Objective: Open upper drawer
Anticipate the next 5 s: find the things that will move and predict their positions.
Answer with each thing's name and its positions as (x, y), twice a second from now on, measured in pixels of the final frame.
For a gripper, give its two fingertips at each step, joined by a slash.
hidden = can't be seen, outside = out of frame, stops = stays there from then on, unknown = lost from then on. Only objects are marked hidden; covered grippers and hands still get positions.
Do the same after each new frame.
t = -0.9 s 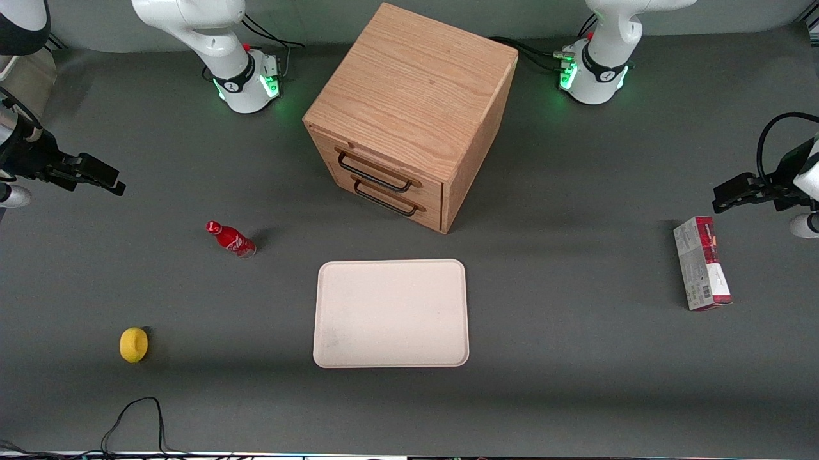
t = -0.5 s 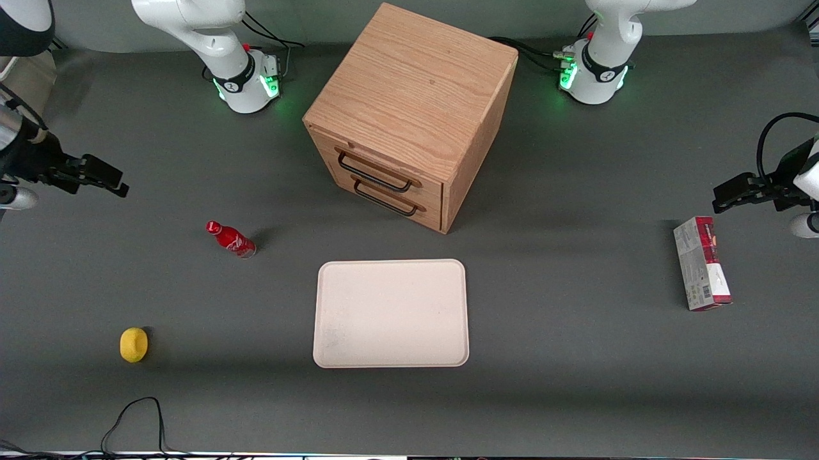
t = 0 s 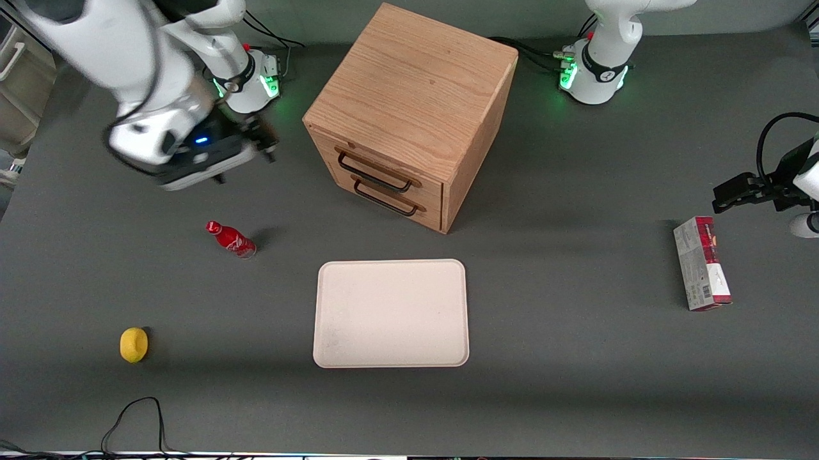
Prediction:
upper wooden drawer with black handle: (401, 124) (401, 124) (401, 124) (401, 124) (401, 124) (396, 132) (385, 153) (372, 177) (359, 201) stops
gripper: (225, 179)/(271, 159) (304, 179)/(335, 143) (337, 192)/(361, 156) (348, 199)/(370, 164) (352, 210)/(374, 176) (348, 222)/(370, 189) (338, 242)/(362, 209) (318, 266)/(344, 234) (297, 285)/(324, 254) (292, 291)/(321, 259) (236, 285)/(271, 255)

